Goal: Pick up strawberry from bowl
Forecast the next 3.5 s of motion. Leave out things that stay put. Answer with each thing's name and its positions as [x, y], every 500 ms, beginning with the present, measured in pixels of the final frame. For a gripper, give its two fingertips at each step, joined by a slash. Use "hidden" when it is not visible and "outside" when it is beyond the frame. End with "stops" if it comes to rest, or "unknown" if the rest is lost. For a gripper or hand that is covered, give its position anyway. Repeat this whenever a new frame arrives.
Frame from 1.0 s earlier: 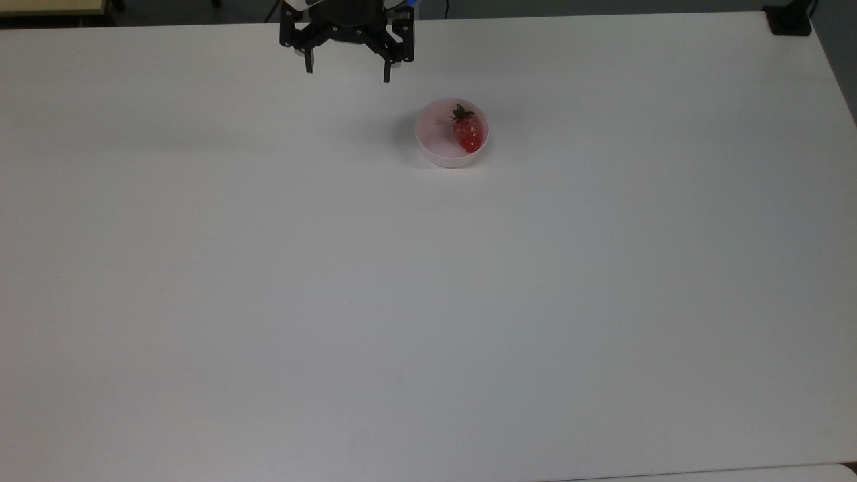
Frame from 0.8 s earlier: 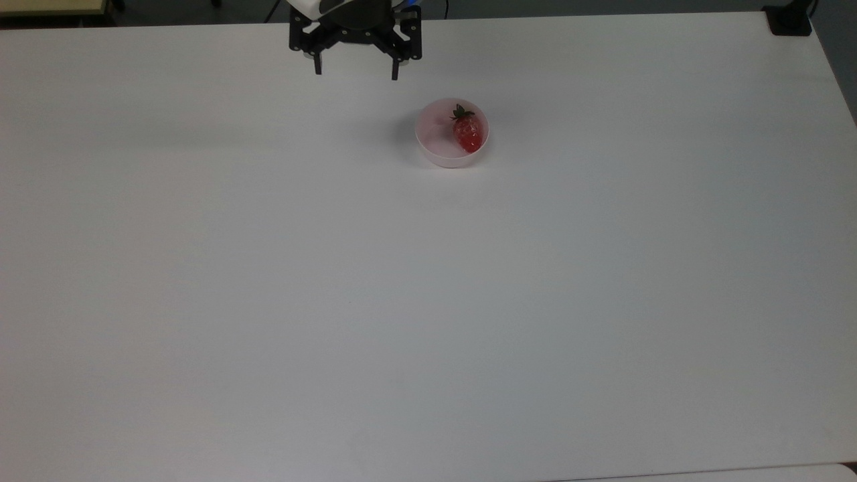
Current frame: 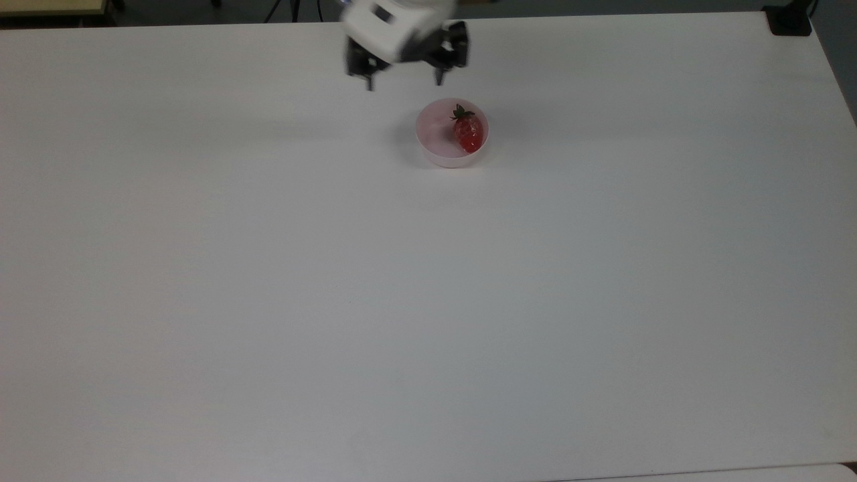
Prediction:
red strawberry: [467, 130] [467, 130] [467, 130] hidden [460, 128] [446, 119] [344, 123] [274, 154]
robot gripper: [370, 90]/[439, 84] [427, 129]/[486, 109] [435, 140]/[489, 119] [444, 144]/[488, 125] [447, 138]/[473, 125] [431, 130]/[459, 117] [331, 131]/[359, 123] [260, 161]/[291, 157]

